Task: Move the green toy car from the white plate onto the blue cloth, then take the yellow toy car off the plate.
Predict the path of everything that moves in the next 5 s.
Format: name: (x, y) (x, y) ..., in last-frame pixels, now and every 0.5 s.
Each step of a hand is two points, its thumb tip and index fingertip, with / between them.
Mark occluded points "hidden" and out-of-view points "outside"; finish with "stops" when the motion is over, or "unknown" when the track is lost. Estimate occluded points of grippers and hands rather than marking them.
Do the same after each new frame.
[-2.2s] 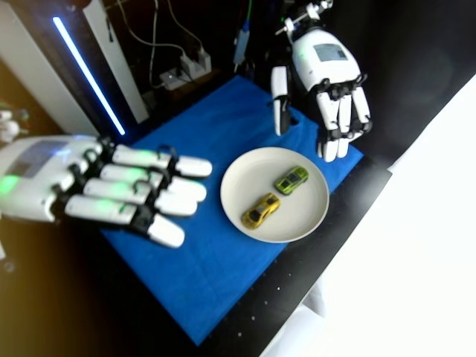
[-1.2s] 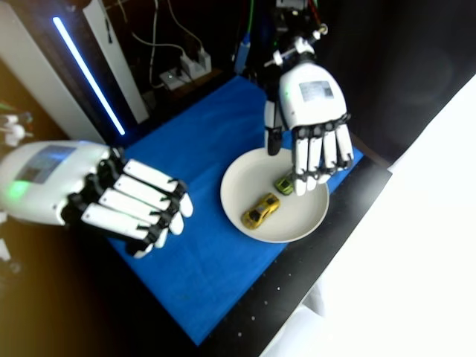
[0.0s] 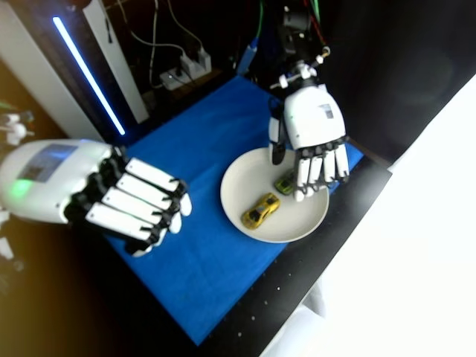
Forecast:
green toy car: (292, 180) (292, 180) (289, 179) (288, 178) (291, 168) (283, 148) (267, 124) (242, 108) (225, 110) (219, 114) (214, 117)
right robot hand: (277, 163)/(298, 200) (279, 166)/(299, 201) (283, 170)/(297, 199) (283, 170)/(296, 190) (287, 160)/(298, 179) (279, 140)/(289, 158) (262, 118)/(270, 135) (236, 102)/(242, 118) (222, 104)/(227, 119) (213, 101)/(233, 121) (205, 96)/(243, 121)

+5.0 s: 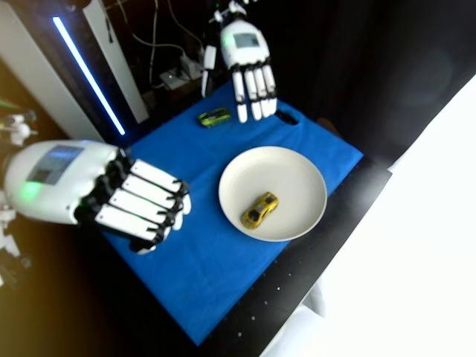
left robot hand: (140, 190)/(186, 213) (147, 187)/(195, 209) (182, 181)/(228, 199) (222, 176)/(269, 190) (243, 183)/(285, 200) (251, 192)/(290, 213) (251, 197)/(293, 222) (251, 198)/(289, 217) (251, 198)/(284, 208) (251, 201)/(280, 213) (253, 206)/(273, 219)
right robot hand: (205, 96)/(243, 121) (225, 80)/(268, 92) (242, 79)/(287, 86) (244, 82)/(286, 91) (242, 83)/(282, 93) (239, 84)/(279, 94) stops

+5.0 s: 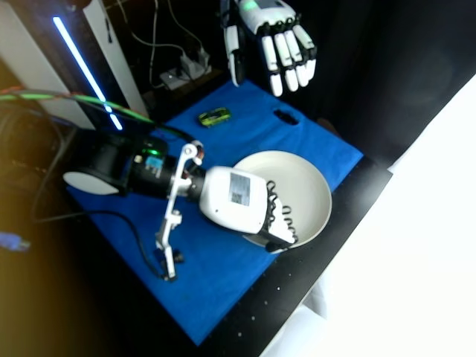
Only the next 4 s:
left robot hand: (253, 206)/(273, 219) (249, 201)/(265, 214) (241, 195)/(259, 209) (221, 187)/(243, 202) (185, 177)/(207, 192) (156, 173)/(176, 186) (136, 171)/(163, 186) (116, 169)/(154, 186) (97, 168)/(145, 187)

